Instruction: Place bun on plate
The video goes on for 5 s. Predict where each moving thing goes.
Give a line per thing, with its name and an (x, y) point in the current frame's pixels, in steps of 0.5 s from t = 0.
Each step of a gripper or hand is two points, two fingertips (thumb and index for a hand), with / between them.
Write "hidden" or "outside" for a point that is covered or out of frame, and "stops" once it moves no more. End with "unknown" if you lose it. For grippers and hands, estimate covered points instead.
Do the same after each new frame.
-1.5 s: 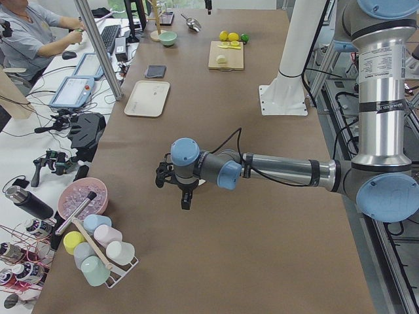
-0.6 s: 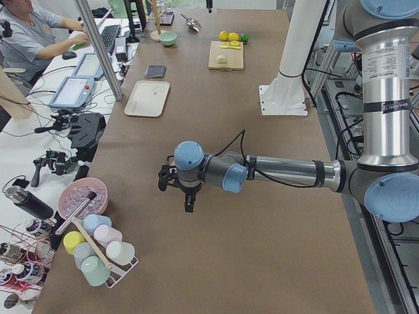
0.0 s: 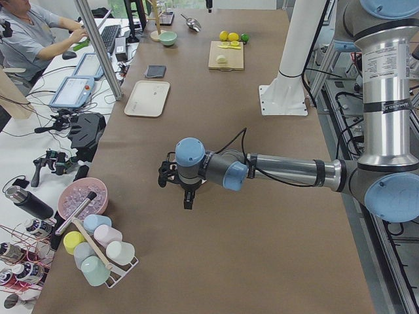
cream round plate: (191, 170) (191, 170) (191, 170) (191, 170) (191, 170) (191, 170) (191, 170) (191, 170) (191, 140) (192, 107) (201, 96)
left gripper: (188, 209)/(189, 206) (187, 208)/(187, 204) (185, 206)/(186, 203) (184, 204)/(183, 201) (183, 202)/(180, 199) (182, 200)/(178, 197) (183, 196)/(179, 193) (183, 192)/(180, 190) (182, 155)/(180, 153) (184, 117)/(182, 114) (196, 103)/(195, 100)
right gripper: (210, 12)/(209, 10) (210, 12)/(210, 11) (210, 12)/(210, 11) (210, 13)/(210, 12) (211, 14)/(210, 13) (211, 14)/(210, 13) (211, 14)/(210, 13) (211, 14)/(210, 13) (212, 23)/(211, 22) (214, 36)/(214, 33) (223, 54)/(223, 52)
hand on the left: (84, 30)/(88, 33) (64, 17)/(68, 16) (44, 4)/(50, 1) (44, 5)/(47, 0) (44, 6)/(45, 0) (43, 6)/(43, 0) (41, 6)/(40, 0) (40, 6)/(38, 0) stops

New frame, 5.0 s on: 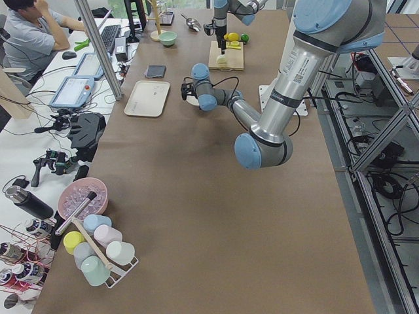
pale bun: (221, 59) (221, 59) (221, 59) (221, 59) (216, 69) (210, 79) (205, 88) (205, 90) (205, 93) stops
left gripper: (196, 103)/(195, 100) (197, 103)/(196, 100) (197, 103)/(197, 101) (198, 103)/(198, 101) (194, 116)/(193, 113) (189, 129)/(188, 125) (185, 139)/(185, 136) (184, 140)/(184, 137) (183, 141)/(183, 138) (182, 142)/(182, 139) (177, 151)/(177, 147)
right gripper: (223, 54)/(223, 52) (222, 56)/(222, 53) (222, 58)/(222, 55) (221, 59)/(221, 57) (216, 70)/(216, 67) (210, 80)/(210, 77) (205, 89)/(205, 86) (206, 92)/(206, 89) (207, 96)/(207, 91) (205, 91)/(205, 87) (201, 67)/(201, 64)

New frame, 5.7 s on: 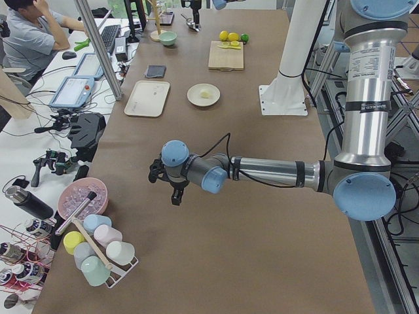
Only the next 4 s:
left gripper: (176, 205)/(175, 202) (177, 214)/(177, 211) (179, 222)/(179, 218) stops
right gripper: (197, 29)/(197, 27) (204, 22)/(203, 20) (210, 14)/(209, 13) stops
hand on the left: (37, 6)/(35, 0) (37, 6)/(35, 0) (37, 6)/(35, 0) (37, 6)/(35, 0) (38, 5)/(35, 0) (38, 5)/(35, 0) (50, 13)/(49, 10) (66, 23)/(67, 24) (81, 34)/(85, 38)

